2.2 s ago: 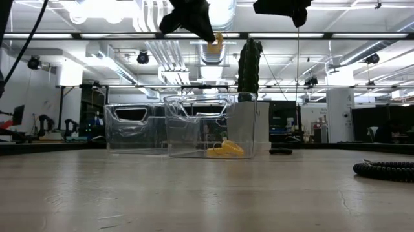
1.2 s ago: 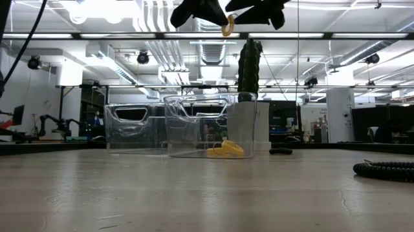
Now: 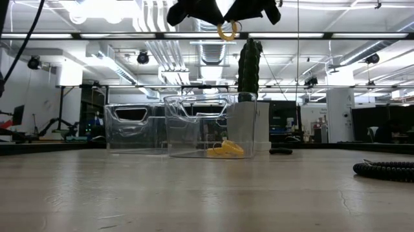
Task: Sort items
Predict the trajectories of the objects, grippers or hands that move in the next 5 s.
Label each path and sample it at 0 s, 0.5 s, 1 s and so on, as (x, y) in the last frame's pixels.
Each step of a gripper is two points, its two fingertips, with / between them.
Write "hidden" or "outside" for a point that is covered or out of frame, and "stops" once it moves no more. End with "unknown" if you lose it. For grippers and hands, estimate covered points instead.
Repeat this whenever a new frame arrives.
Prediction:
yellow coiled wristband: (227, 31) (226, 32) (232, 46) (231, 89) (221, 118) (221, 128) (223, 146) (223, 150) stops
robot's left gripper: (217, 24)/(219, 23) (217, 23)/(219, 22) (210, 27)/(217, 21) (152, 54)/(159, 55) (117, 80)/(126, 79) (109, 77)/(117, 74) stops
robot's right gripper: (225, 20)/(226, 20) (225, 23)/(225, 23) (230, 36)/(231, 37) (226, 79)/(227, 79) (214, 112)/(214, 113) (213, 121)/(214, 121) (218, 97)/(220, 100) (276, 105)/(280, 105) (282, 133)/(289, 135) (281, 141)/(290, 143) (284, 150)/(293, 151)

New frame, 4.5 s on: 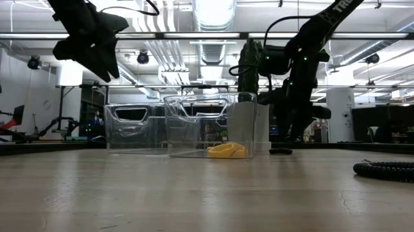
black coiled wristband: (281, 151) (284, 151) (288, 151) (292, 151) (274, 106) (257, 61) (227, 36) (185, 38) (173, 31) (169, 27) (168, 25)
robot's left gripper: (108, 78)/(116, 75) (108, 78)/(116, 75) (108, 78)/(117, 75) (108, 79)/(116, 75) (108, 79)/(116, 75) (114, 76)/(122, 72) (151, 49)/(158, 40) (166, 24)/(170, 12) (161, 30)/(165, 20) stops
robot's right gripper: (281, 141)/(290, 143) (284, 150)/(293, 151) (284, 158)/(294, 159) (300, 159)/(307, 158) (310, 155)/(311, 155) (281, 85)/(282, 85) (232, 38)/(233, 39) (188, 41)/(188, 41) (178, 30)/(178, 30) (172, 20)/(173, 20) (170, 17)/(171, 17)

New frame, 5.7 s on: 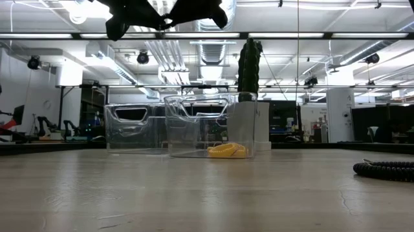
black coiled wristband: (166, 22) (162, 51) (158, 81) (154, 121) (156, 140) (156, 141) (156, 144) (155, 148) stops
robot's left gripper: (162, 26)/(163, 25) (150, 48)/(151, 48) (153, 86)/(154, 85) (152, 123)/(153, 123) (151, 137)/(152, 137) (151, 137)/(152, 137) (148, 137)/(154, 137) (130, 79)/(138, 75) (83, 11)/outside outside outside
robot's right gripper: (170, 17)/(173, 21) (220, 57)/(225, 60) (242, 54)/(243, 56) (246, 25)/(248, 28) (248, 25)/(250, 29) (249, 30)/(251, 33) (248, 30)/(250, 33) (248, 30)/(249, 33) (246, 30)/(248, 32) (245, 29)/(246, 31) (247, 6)/(248, 10)

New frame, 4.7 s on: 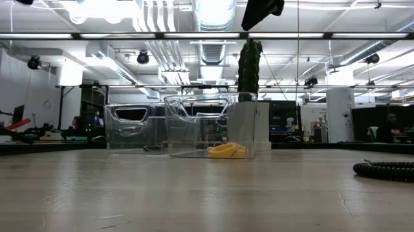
black coiled wristband: hidden hidden hidden hidden (11, 1) (14, 12) (55, 11) (101, 15) (155, 39) (158, 71) (161, 103)
robot's left gripper: outside outside outside outside outside outside outside (98, 4)/(99, 3) (156, 41)/(156, 41) (162, 76)/(162, 76) (162, 101)/(163, 101)
robot's right gripper: (244, 27)/(245, 30) outside/(267, 2) outside outside outside outside outside outside outside outside (342, 24)/(338, 31)

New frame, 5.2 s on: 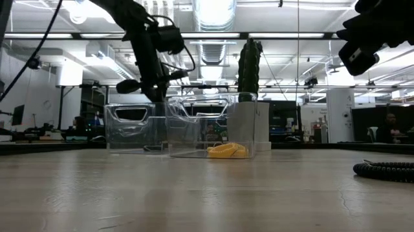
black coiled wristband: (162, 116) (161, 137) (160, 144) stops
black coiled wristband: (388, 171) (388, 171) (388, 171) (388, 171) (388, 171) (388, 171) (388, 171) (388, 171) (389, 168) (390, 164) (332, 79)
robot's left gripper: (160, 111)/(160, 111) (157, 121)/(160, 121) (155, 123)/(158, 122) (164, 78)/(168, 76) (160, 38)/(164, 35) (127, 52)/(130, 49) (99, 27)/(100, 22) (85, 27)/(85, 22) (83, 31)/(83, 26) (82, 31)/(82, 26) (88, 27)/(88, 22)
robot's right gripper: (343, 28)/(338, 34) (343, 27)/(338, 34) (342, 27)/(338, 33) (338, 22)/(335, 30) (357, 63)/(355, 69) (379, 83)/(376, 90) (376, 102)/(376, 111) (388, 135)/(387, 142) (386, 173)/(384, 172) (389, 185)/(389, 184) (332, 99)/(332, 99)

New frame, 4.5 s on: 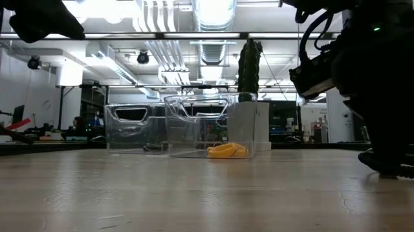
black coiled wristband: (390, 164) (332, 79) (239, 1) (213, 6) (199, 9) (196, 14) (197, 15) (196, 17) (195, 19) (195, 19) (189, 59)
robot's left gripper: (82, 31)/(82, 26) (88, 27)/(88, 22) (111, 0)/outside outside outside outside (187, 6)/(189, 1) (189, 5)/outside (193, 14)/(196, 9) (195, 13)/(195, 13) (189, 19)/(189, 19)
robot's right gripper: (389, 185)/(389, 184) (332, 99)/(332, 99) (233, 3)/(234, 4) (207, 16)/(208, 16) (191, 11)/(191, 12) (191, 19)/(192, 20) (191, 19)/(192, 20) (194, 22)/(194, 22) stops

